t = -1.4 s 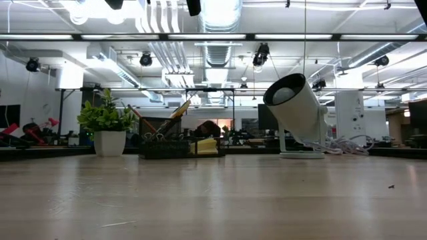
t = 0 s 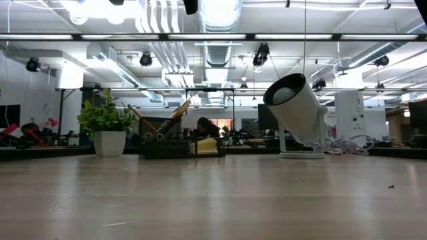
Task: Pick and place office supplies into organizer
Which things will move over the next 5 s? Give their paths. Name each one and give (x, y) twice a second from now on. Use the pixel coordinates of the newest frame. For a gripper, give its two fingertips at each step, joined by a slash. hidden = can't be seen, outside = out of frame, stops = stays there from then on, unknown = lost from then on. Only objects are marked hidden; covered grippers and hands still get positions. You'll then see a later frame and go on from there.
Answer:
black pen: hidden hidden hidden (160, 38) (164, 72) (157, 99) (157, 117) (159, 128) stops
robot's left gripper: outside outside (144, 0)/outside (166, 21)/(167, 21) (174, 59)/(174, 58) (165, 86)/(166, 86) (169, 97)/(172, 97) (179, 59)/(182, 53) (171, 10)/(171, 10) (143, 14)/(143, 14) (118, 39)/(118, 39)
robot's right gripper: outside outside/(174, 8) (227, 10)/(224, 18) (246, 25)/(243, 31) (252, 28)/(248, 34) (251, 29)/(248, 34) (250, 28)/(247, 33) (257, 28)/(253, 32) (264, 18)/(263, 21) (262, 29)/(260, 32) (261, 11)/(261, 13)

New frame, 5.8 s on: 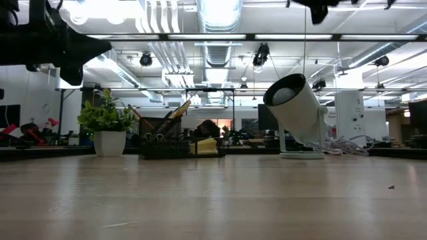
robot's left gripper: (109, 52)/(109, 52) (110, 52)/(110, 52) (110, 52)/(110, 52) (110, 54)/(110, 54) (106, 69)/(106, 69) stops
robot's right gripper: outside (298, 29)/(298, 30) (321, 35)/(321, 35) (340, 54)/(340, 54) (337, 57)/(337, 57) stops

